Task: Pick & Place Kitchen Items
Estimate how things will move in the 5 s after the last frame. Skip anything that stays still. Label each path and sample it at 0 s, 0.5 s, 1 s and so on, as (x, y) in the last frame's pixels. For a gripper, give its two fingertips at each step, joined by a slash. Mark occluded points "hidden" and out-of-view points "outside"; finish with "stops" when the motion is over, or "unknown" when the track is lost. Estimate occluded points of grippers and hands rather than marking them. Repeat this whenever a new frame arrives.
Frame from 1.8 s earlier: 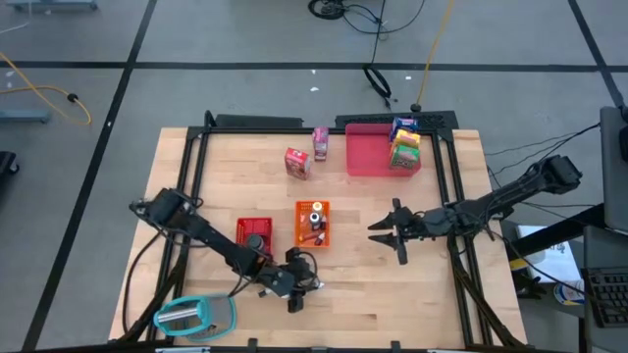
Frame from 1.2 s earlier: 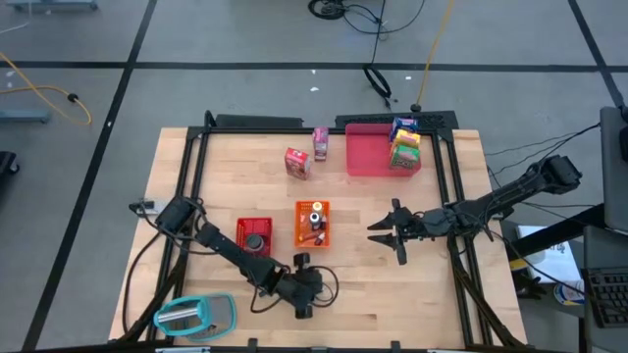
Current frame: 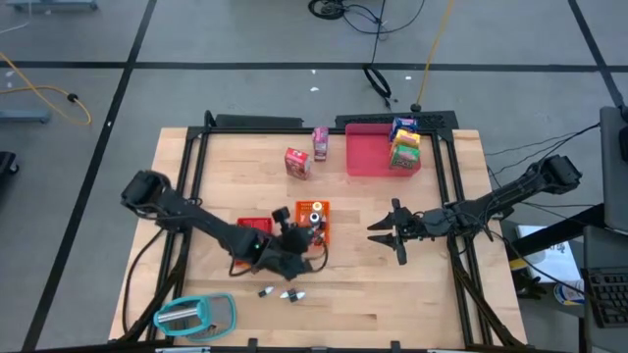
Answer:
robot's left gripper: (312, 226)/(314, 230) (308, 201)/(311, 205) (308, 198)/(312, 204) (308, 207)/(314, 216) (305, 249)/(308, 259) (293, 279)/(295, 290) (288, 289)/(290, 300) (285, 288)/(288, 298) (288, 288)/(289, 292) (293, 279)/(294, 282) (300, 270)/(301, 272)

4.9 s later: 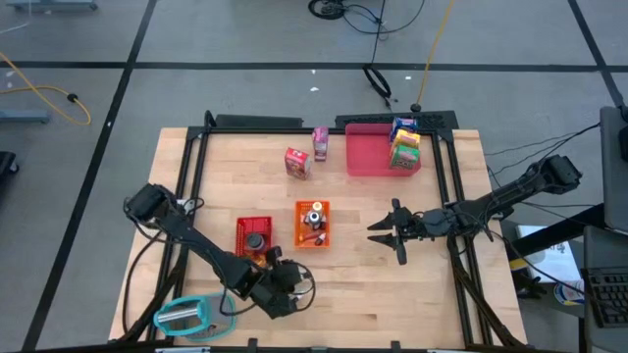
robot's left gripper: (301, 275)/(302, 278) (299, 236)/(300, 239) (301, 220)/(303, 224) (300, 218)/(304, 226) (302, 259)/(303, 269) (304, 289)/(306, 298) (302, 289)/(306, 297) (297, 286)/(300, 294) (300, 290)/(304, 298) (296, 291)/(300, 299) (298, 292)/(297, 301)

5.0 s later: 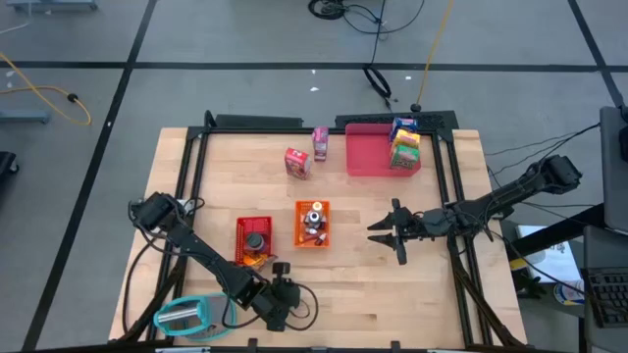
dark bottle with black nozzle: (315, 220) (315, 220) (315, 220) (315, 220) (315, 220) (315, 220) (313, 216) (310, 214) (308, 212) stops
robot's left gripper: (298, 292)/(297, 301) (296, 299)/(292, 308) (297, 297)/(294, 306) (293, 295)/(290, 304) (293, 295)/(292, 298) (307, 278)/(306, 281) (308, 224)/(309, 227) (310, 224)/(311, 229) (310, 228)/(311, 233) (308, 228)/(310, 242) (290, 277)/(290, 290)

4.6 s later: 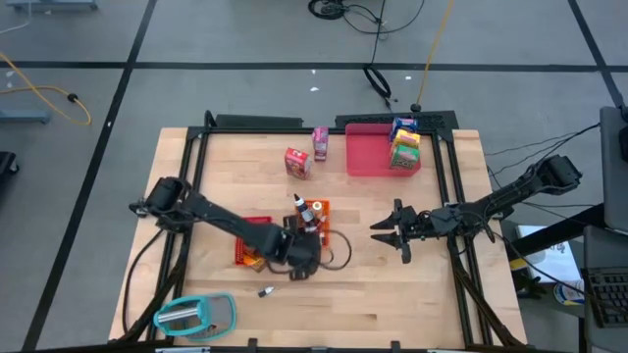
robot's left gripper: (307, 237)/(308, 251) (286, 284)/(286, 298) (267, 284)/(271, 296) (258, 278)/(264, 289) (260, 280)/(265, 291) (271, 289)/(272, 291) (287, 291)/(288, 294) (305, 272)/(306, 277) (308, 233)/(309, 238) (309, 219)/(310, 223) (309, 219)/(312, 227)

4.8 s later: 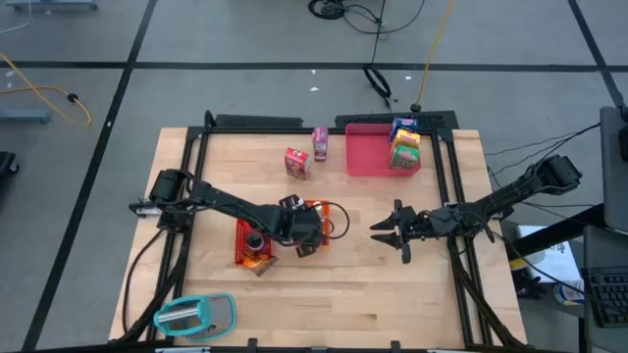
red juice carton: (297, 164) (297, 164) (297, 164) (297, 164) (297, 164) (297, 164) (297, 164) (305, 165) (325, 172) stops
robot's left gripper: (306, 218)/(308, 225) (309, 213)/(313, 223) (302, 181)/(307, 191) (292, 158)/(295, 169) (292, 154)/(294, 164) (293, 154)/(294, 164) (293, 158)/(293, 159) (301, 157)/(301, 157) (320, 164)/(320, 164) (323, 173)/(323, 173) (322, 172)/(322, 172)
robot's right gripper: (371, 236)/(370, 228) (371, 236)/(370, 228) (371, 235)/(370, 228) (368, 220)/(368, 213) (366, 204)/(367, 197) (366, 203)/(367, 196) (366, 203)/(367, 196) (362, 199)/(363, 191) (350, 191)/(352, 184) (339, 195)/(341, 183) (340, 190)/(344, 175)

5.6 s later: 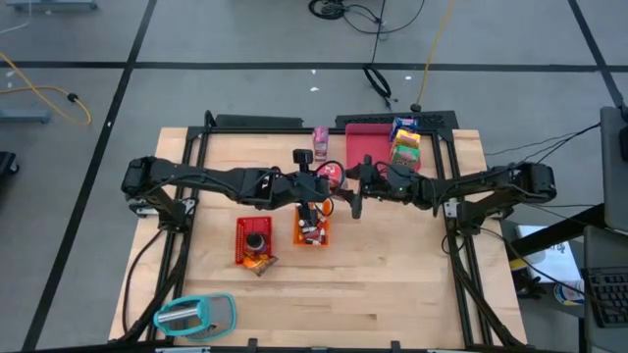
red juice carton: (331, 177) (338, 168) (346, 159) (356, 140) (360, 127) (362, 123) (362, 126) (362, 131) (361, 135) stops
robot's left gripper: (327, 176)/(327, 176) (325, 177)/(325, 177) (306, 161)/(307, 166) (302, 186)/(303, 190) (307, 202)/(308, 207) (307, 203)/(308, 207) (308, 203)/(309, 207) (308, 203)/(309, 207) (308, 203)/(309, 207) (308, 202)/(309, 207) (308, 188)/(309, 193)
robot's right gripper: (331, 186)/(335, 172) (332, 183)/(334, 176) (342, 172)/(345, 166) (355, 142)/(359, 137) (356, 130)/(361, 126) (358, 125)/(363, 122) (358, 121)/(365, 117) (357, 122)/(367, 117) (355, 124)/(366, 118) (346, 127)/(355, 119) (332, 163)/(336, 151)

